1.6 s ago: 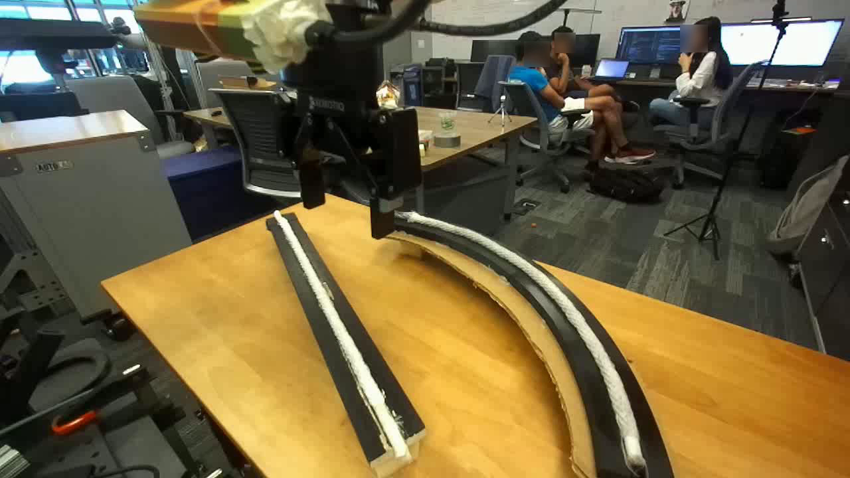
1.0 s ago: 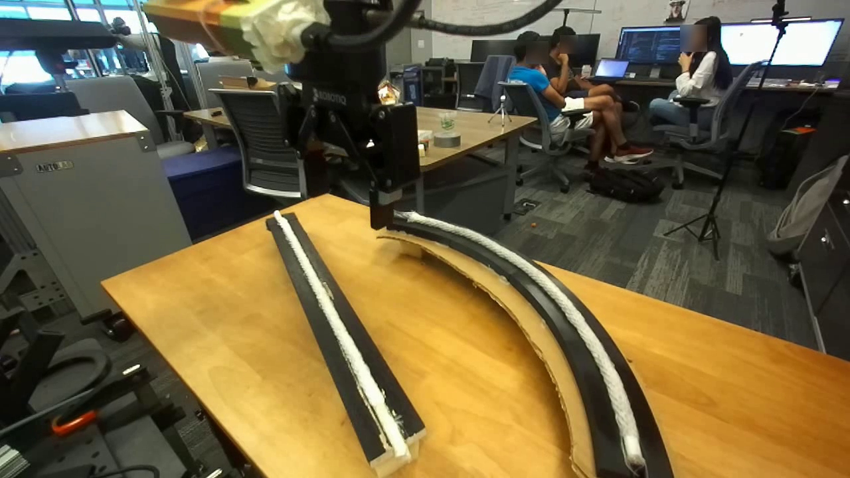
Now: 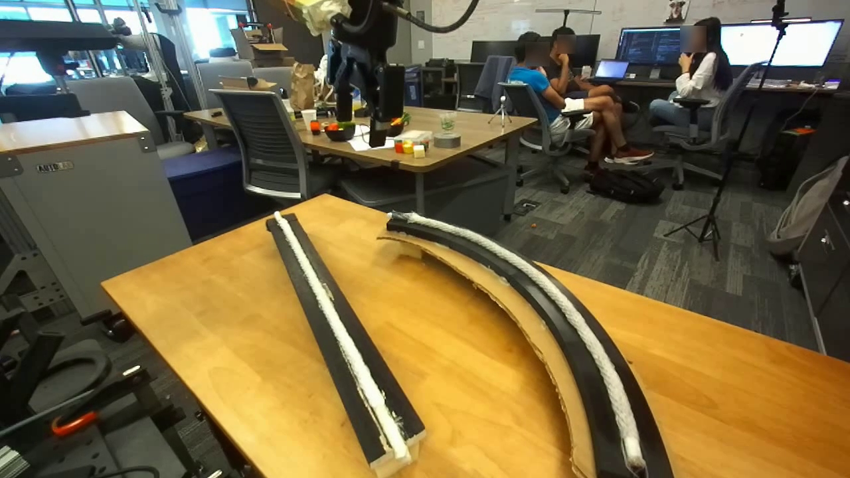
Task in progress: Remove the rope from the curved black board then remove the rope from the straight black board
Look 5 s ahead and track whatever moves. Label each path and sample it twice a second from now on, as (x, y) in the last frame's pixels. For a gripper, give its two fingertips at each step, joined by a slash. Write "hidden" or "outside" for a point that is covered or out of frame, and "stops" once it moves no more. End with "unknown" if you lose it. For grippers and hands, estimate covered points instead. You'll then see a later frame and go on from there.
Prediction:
gripper: (378, 145)/(347, 123) (408, 136)/(379, 118) (424, 168)/(400, 151) (427, 186)/(405, 169) (429, 205)/(409, 185) (413, 220)/(397, 202) (406, 225)/(399, 218) (411, 219)/(406, 213) (415, 219)/(400, 201) (414, 225)/(406, 215) (412, 219)/(411, 218)

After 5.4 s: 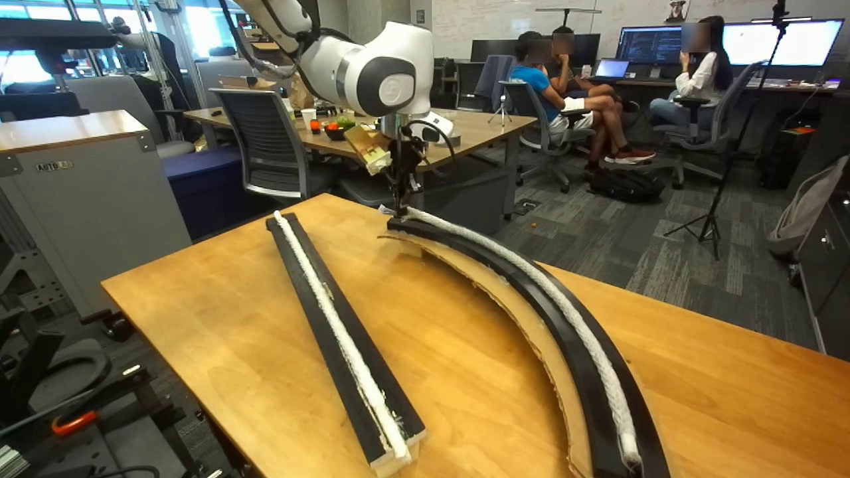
gray-white rope with dark tips: (560, 301) (548, 289) (545, 285) (545, 285) (545, 285) (545, 285) (545, 285) (545, 285) (547, 286) (551, 289) (543, 284)
gripper: (402, 216)/(401, 214) (364, 247)/(363, 245) (370, 263)/(364, 253) (442, 248)/(429, 219) (463, 261)/(451, 224) (467, 251)/(468, 213) (529, 308)/(546, 262) (558, 319)/(581, 277) (579, 331)/(592, 311) (586, 324)/(587, 323) (577, 318)/(577, 317)

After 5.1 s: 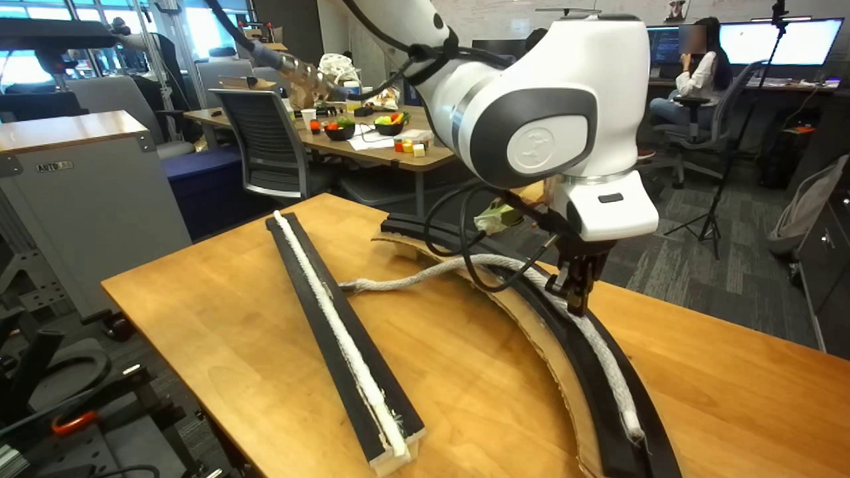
gray-white rope with dark tips: (542, 283) (521, 294) (484, 327) (464, 339) (457, 340) stops
gripper: (577, 315)/(577, 315) (551, 298)/(551, 297) (473, 336)/(473, 335) (476, 341)/(482, 330) (410, 307)/(433, 276) (387, 319)/(416, 279) (363, 352)/(395, 310) (339, 371)/(375, 330) (348, 369)/(372, 342) (361, 356)/(372, 344) (368, 355)/(376, 346)

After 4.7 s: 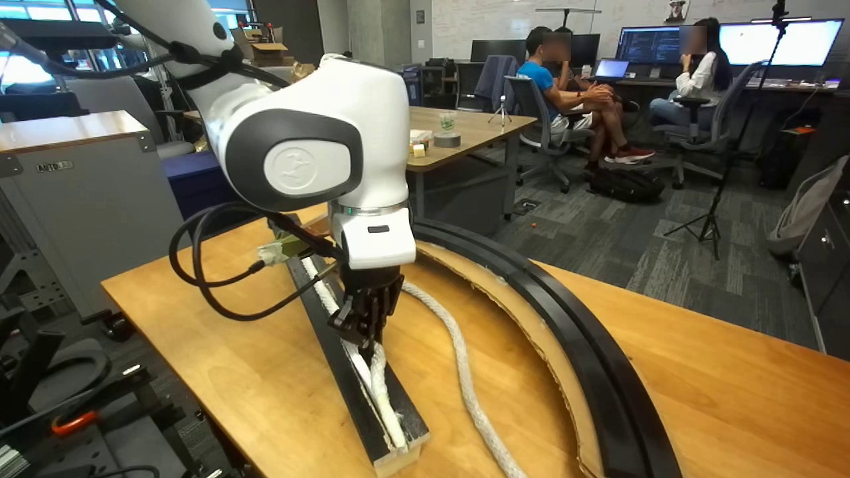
white rope: (349, 331) (347, 330) (327, 324) (301, 316) (276, 309) (279, 320) (282, 332) (282, 336) (296, 328) (305, 323) (305, 325)
straight black board: (348, 344) (346, 343) (346, 342) (346, 342) (347, 341) (348, 342) (350, 342) (360, 341) (401, 327) (424, 321) (426, 322)
gripper: (367, 355)/(373, 348) (368, 354)/(375, 346) (366, 340)/(374, 331) (334, 313)/(337, 308) (276, 324)/(278, 320) (268, 346)/(271, 341) (299, 350)/(302, 346) (298, 354)/(309, 339) (299, 309)/(321, 275) (305, 284)/(324, 249) (344, 274)/(359, 238)

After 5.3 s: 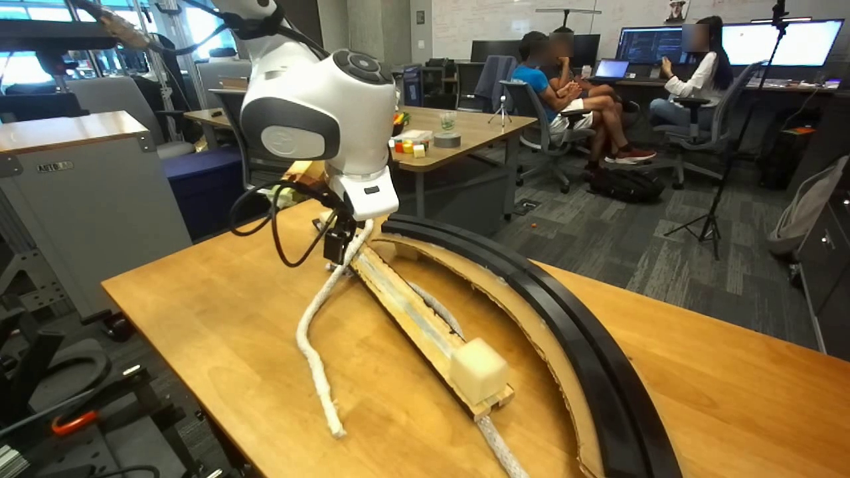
white rope: (305, 325) (305, 325) (305, 325) (305, 325) (305, 325) (304, 325) (304, 324) (303, 323) (296, 326) (285, 350) (290, 368)
straight black board: (428, 323) (428, 323) (428, 323) (428, 323) (428, 322) (430, 318) (429, 312) (427, 305) stops
gripper: (339, 262)/(357, 229) (336, 267)/(356, 235) (333, 260)/(358, 231) (333, 261)/(359, 236) (334, 266)/(360, 241) (339, 261)/(354, 246) (337, 251)/(339, 248) (305, 255)/(307, 252) (280, 248)/(282, 244) (252, 275)/(253, 271) (237, 297)/(238, 293)

